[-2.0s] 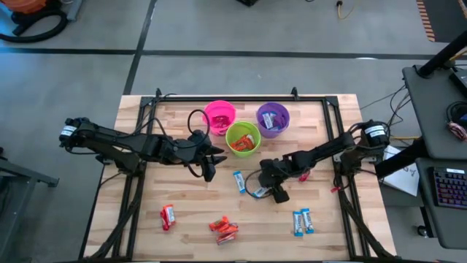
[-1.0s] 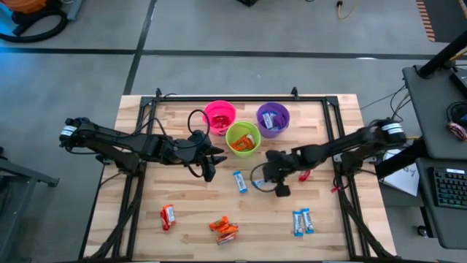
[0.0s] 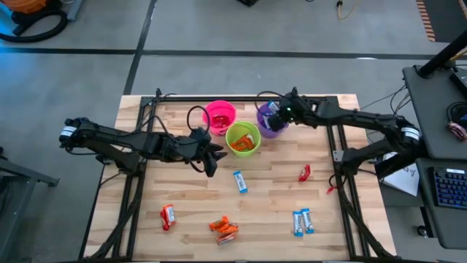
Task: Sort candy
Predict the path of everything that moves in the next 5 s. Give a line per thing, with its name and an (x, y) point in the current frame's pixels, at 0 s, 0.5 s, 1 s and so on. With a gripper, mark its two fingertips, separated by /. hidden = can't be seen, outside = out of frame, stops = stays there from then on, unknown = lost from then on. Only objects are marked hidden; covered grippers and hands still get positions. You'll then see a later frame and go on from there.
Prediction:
blue candy bar: (275, 109) hidden hidden hidden hidden (269, 117) stops
red wrapped candy: hidden hidden hidden (187, 147) hidden hidden (223, 103) (225, 102) (220, 106) (220, 121) hidden
robot's left gripper: (223, 148)/(226, 153) (199, 158)/(203, 161) (197, 150)/(200, 151) (184, 144)/(191, 145) (180, 148)/(188, 149) (185, 150)/(186, 150) (200, 126)/(200, 126) (222, 108)/(223, 108) (216, 107)/(218, 109) (219, 106)/(223, 110) (231, 115)/(233, 119)
robot's right gripper: (278, 111)/(278, 111) (273, 113)/(274, 112) (273, 115)/(278, 112) (270, 113)/(276, 108) (270, 113)/(276, 107) (270, 113)/(276, 107) (271, 102)/(276, 95) (268, 89)/(274, 83) (268, 89)/(274, 83) (274, 104)/(280, 101) (283, 148)/(290, 144)

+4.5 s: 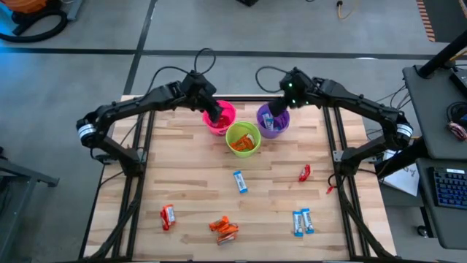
red wrapped candy: (305, 173) (305, 173) (305, 173) hidden hidden (289, 162) (271, 154) (260, 152) (259, 152) (252, 138) hidden
robot's left gripper: (219, 106)/(223, 110) (231, 115)/(233, 119) (233, 138)/(235, 143) (233, 144)/(236, 149) (233, 145)/(236, 149) (234, 154)/(236, 159) (251, 151)/(253, 156) (259, 149)/(261, 156) (259, 148)/(259, 149) (253, 136)/(254, 136) (220, 105)/(221, 105)
robot's right gripper: (274, 104)/(280, 101) (283, 148)/(290, 144) (298, 172)/(305, 169) (300, 176)/(306, 174) (302, 176)/(302, 176) (292, 168)/(292, 168) (270, 155)/(270, 155) (264, 154)/(264, 153) (262, 155)/(262, 155) (261, 145)/(263, 140) (265, 121)/(269, 115)

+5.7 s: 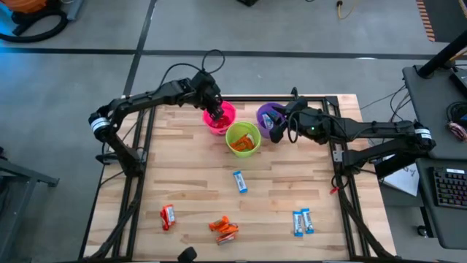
orange and white candy bar: (170, 215) (170, 215) (170, 215) (170, 215) (170, 215) (171, 215) (172, 216) (180, 215) hidden hidden hidden
robot's left gripper: (217, 106)/(218, 107) (215, 108)/(219, 112) (203, 133)/(208, 137) (189, 177)/(195, 181) (171, 198)/(178, 200) (163, 206)/(171, 209) (168, 210)/(173, 213) (177, 211)/(177, 211) (196, 177)/(197, 177) (199, 147)/(199, 148) (245, 132)/(246, 133)
robot's right gripper: (267, 112)/(272, 107) (267, 113)/(272, 108) (269, 113)/(273, 108) (270, 110)/(273, 107) (269, 113)/(272, 109) (268, 114)/(270, 111) (268, 114)/(270, 111) (268, 114)/(270, 111) (262, 119)/(264, 115) (259, 123)/(261, 115) (254, 146)/(255, 138)

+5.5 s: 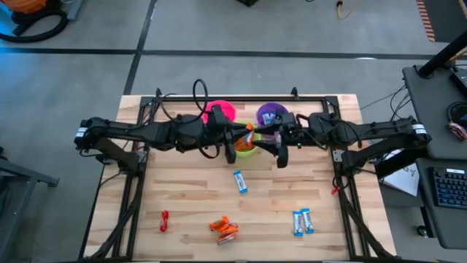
robot's left gripper: (250, 126)/(250, 127) (250, 127)/(251, 128) (237, 125)/(239, 129) (191, 141)/(196, 146) (185, 160)/(189, 166) (172, 195)/(177, 199) (158, 205)/(167, 210) (160, 212)/(168, 217) (166, 216)/(167, 216) (195, 154)/(196, 154) (208, 93)/(209, 93)
robot's right gripper: (253, 140)/(253, 130) (245, 142)/(245, 136) (245, 138)/(245, 138) (247, 138)/(247, 137) (245, 142)/(249, 138) (250, 142)/(255, 136) (250, 141)/(255, 136) (250, 141)/(255, 136) (250, 141)/(255, 136) (253, 138)/(257, 132) (253, 138)/(257, 133)

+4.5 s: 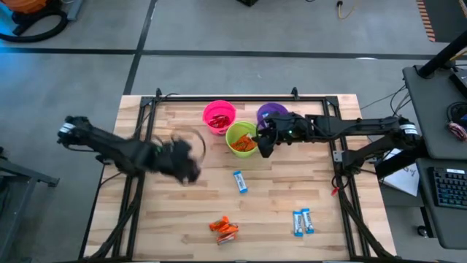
red wrapped candy: hidden hidden (217, 107) (217, 109) (217, 116) stops
blue candy bar: (307, 221) (307, 221) (307, 221) (307, 221) (307, 221) (307, 221) (307, 221) (307, 221) (304, 209) (299, 194) (294, 175)
robot's left gripper: (195, 161)/(195, 162) (208, 94)/(208, 94) (216, 100)/(216, 100) (215, 101)/(216, 102) (214, 101)/(217, 103) (216, 101)/(219, 103) (222, 123)/(224, 126) (223, 131)/(225, 135) stops
robot's right gripper: (253, 138)/(257, 133) (253, 138)/(257, 133) (253, 135)/(259, 130) (255, 135)/(260, 130) (255, 136)/(260, 131) (265, 165)/(271, 163) (292, 208)/(300, 204) (304, 221)/(311, 218) (302, 223)/(305, 222) (312, 212)/(313, 211) (291, 172)/(292, 172)

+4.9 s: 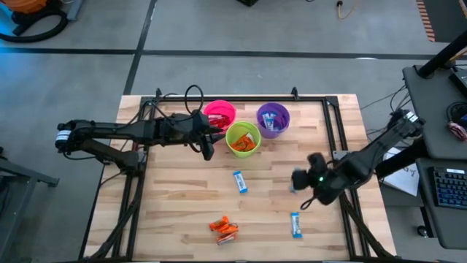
blue candy bar: (295, 181) (292, 137) (289, 106) (279, 107) hidden hidden hidden (271, 117) (271, 117) stops
orange wrapped candy: (219, 224) (219, 224) (219, 224) (219, 224) (219, 224) (219, 224) (219, 224) (219, 224) (219, 223) (217, 216) (213, 199)
robot's left gripper: (223, 131)/(225, 135) (222, 129)/(224, 133) (222, 127)/(224, 130) (211, 143)/(213, 146) (207, 170)/(208, 174) (202, 204)/(204, 211) (212, 207)/(213, 215) (215, 217)/(216, 226) (216, 221)/(217, 226) (213, 222)/(213, 222) (209, 203)/(209, 204)
robot's right gripper: (293, 179)/(294, 179) (291, 134)/(291, 134) (287, 102)/(287, 102) (275, 106)/(277, 105) (272, 109)/(277, 106) (271, 111)/(276, 108) (269, 114)/(275, 110) (269, 115)/(274, 111) stops

